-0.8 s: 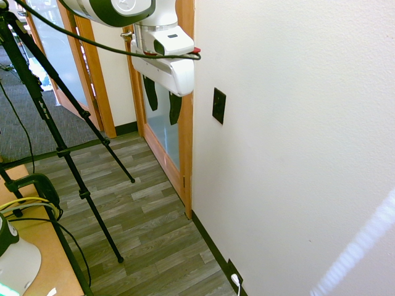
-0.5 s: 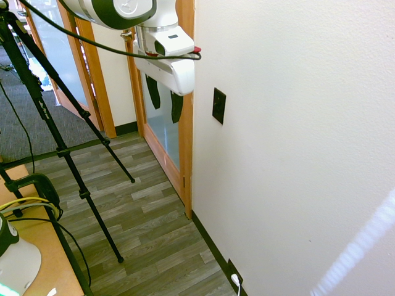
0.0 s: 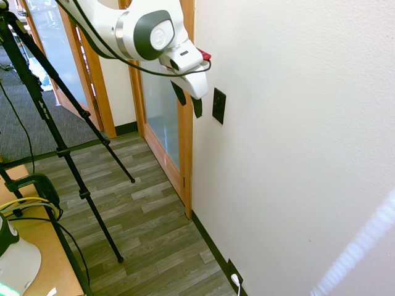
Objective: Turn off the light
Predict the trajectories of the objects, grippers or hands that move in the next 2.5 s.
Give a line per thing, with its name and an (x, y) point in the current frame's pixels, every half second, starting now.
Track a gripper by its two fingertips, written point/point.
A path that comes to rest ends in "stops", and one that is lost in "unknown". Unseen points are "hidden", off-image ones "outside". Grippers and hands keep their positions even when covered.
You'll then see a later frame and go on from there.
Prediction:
gripper: (200, 114)/(187, 103) (220, 109)/(208, 101) (221, 107)/(210, 97) (219, 103)/(213, 97) (216, 102)/(214, 100) (214, 106)/(214, 106)

